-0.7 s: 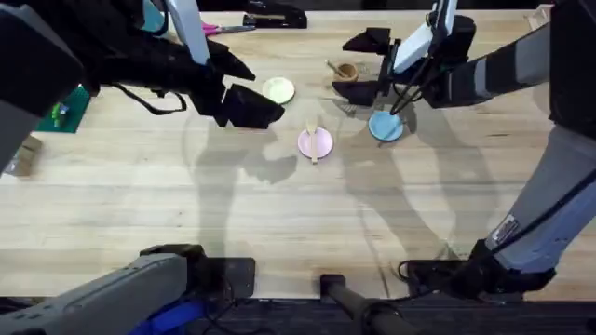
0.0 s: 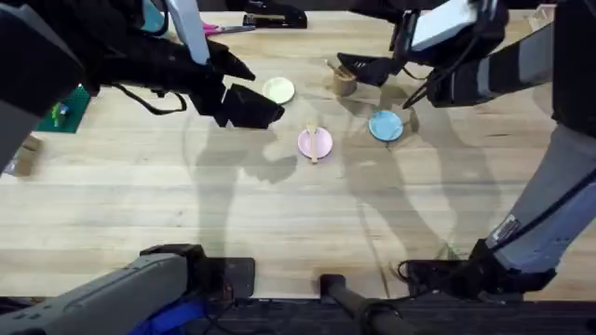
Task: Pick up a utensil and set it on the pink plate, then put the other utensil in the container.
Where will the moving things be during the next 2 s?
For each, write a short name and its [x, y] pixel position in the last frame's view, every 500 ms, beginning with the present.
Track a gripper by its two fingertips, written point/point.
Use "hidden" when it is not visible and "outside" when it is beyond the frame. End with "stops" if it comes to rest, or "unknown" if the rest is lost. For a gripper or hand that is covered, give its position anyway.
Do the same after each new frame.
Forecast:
robot's right gripper: [342, 51]/[354, 9] [356, 7]/outside outside outside [384, 60]/[417, 42]

